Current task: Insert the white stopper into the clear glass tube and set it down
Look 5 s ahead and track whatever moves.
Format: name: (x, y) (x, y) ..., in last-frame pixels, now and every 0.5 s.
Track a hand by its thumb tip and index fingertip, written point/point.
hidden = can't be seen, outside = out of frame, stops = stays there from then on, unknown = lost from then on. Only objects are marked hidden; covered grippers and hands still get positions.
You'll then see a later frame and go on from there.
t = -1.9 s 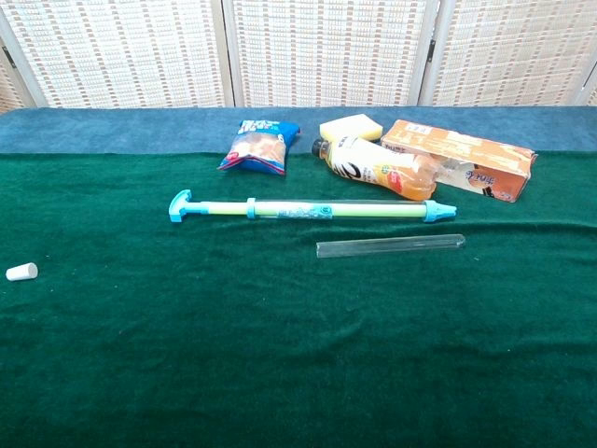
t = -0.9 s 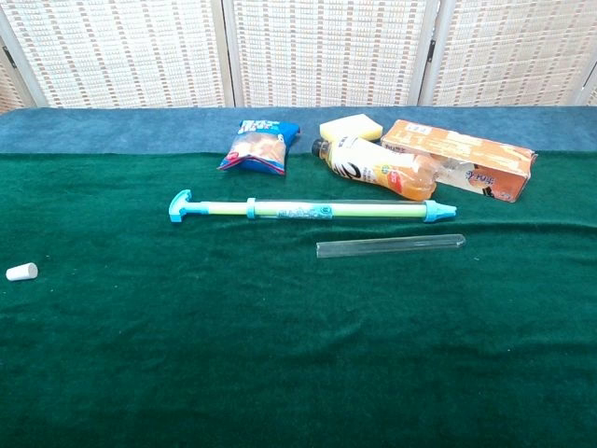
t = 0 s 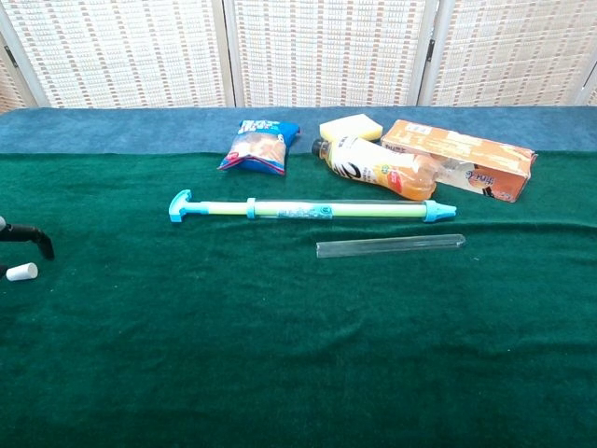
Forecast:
white stopper: (21, 272) (14, 272) (6, 276) (3, 275) (3, 274) (3, 274) (3, 274) (3, 274) (3, 274) (4, 262) (5, 238)
left robot hand: (6, 270)/(49, 257) (2, 276)/(26, 261) (0, 278)/(6, 268) outside (0, 267)/(12, 237) (0, 274)/(15, 252) (0, 276)/(16, 259) (0, 275)/(10, 259) (0, 275)/(6, 263) (0, 262)/(6, 252) (0, 238)/(6, 228)

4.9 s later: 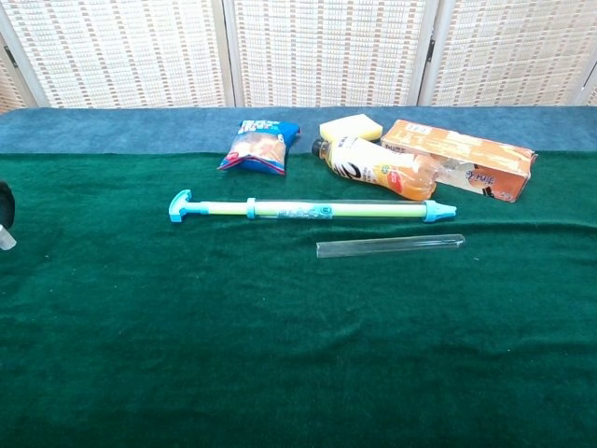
white stopper: (5, 238) hidden (0, 254) hidden hidden hidden (9, 190) (27, 152) (71, 118) (106, 108) (122, 109)
clear glass test tube: (391, 245) (391, 245) (391, 245) (391, 246) (388, 246) (385, 246) (380, 235) (354, 215) (300, 198) (258, 188) (242, 184)
left robot hand: (0, 238)/(6, 228) outside (0, 248)/(0, 235) outside outside outside (0, 190)/(10, 178) (16, 153)/(28, 138) (58, 121)/(71, 103) (93, 112)/(105, 93) (109, 113)/(121, 94)
right robot hand: outside (427, 232)/(394, 202) (419, 241)/(393, 216) (411, 250)/(394, 234) (405, 253)/(393, 239) (402, 253)/(389, 239) (399, 241)/(386, 227) (375, 226)/(364, 210) (319, 216)/(311, 200) (277, 211)/(271, 195) (260, 207)/(255, 192)

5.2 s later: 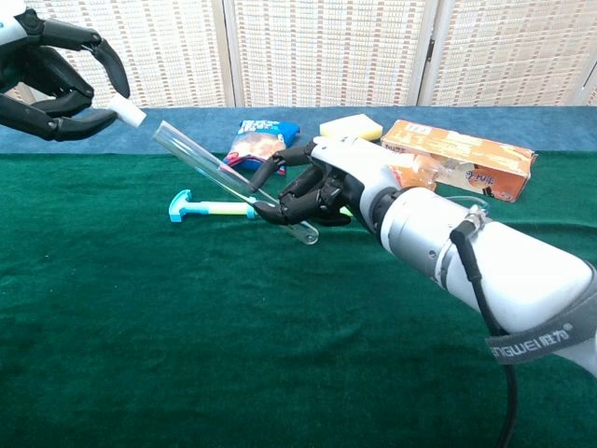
white stopper: (127, 111) (131, 113) (135, 116) (136, 116) (131, 120) (131, 128) (128, 135) (143, 155) (235, 235) (256, 265) (256, 266)
clear glass test tube: (237, 183) (231, 183) (226, 183) (222, 180) (223, 184) (220, 189) (212, 192) (225, 198) (314, 240) (326, 258) (327, 255)
left robot hand: (115, 115)/(127, 96) (120, 117)/(131, 99) (123, 120)/(135, 102) (126, 122)/(137, 104) (121, 127)/(132, 108) (121, 134)/(132, 115) (123, 133)/(138, 126) (119, 138)/(158, 94) (72, 148)/(104, 74) (40, 159)/(65, 82) (0, 173)/(7, 98)
right robot hand: (255, 205)/(251, 190) (250, 206)/(247, 190) (246, 205)/(243, 190) (242, 205)/(239, 190) (241, 206)/(238, 191) (233, 210)/(232, 194) (227, 212)/(227, 196) (245, 217)/(243, 201) (329, 249)/(325, 233) (355, 258)/(342, 235) (427, 205)/(405, 157)

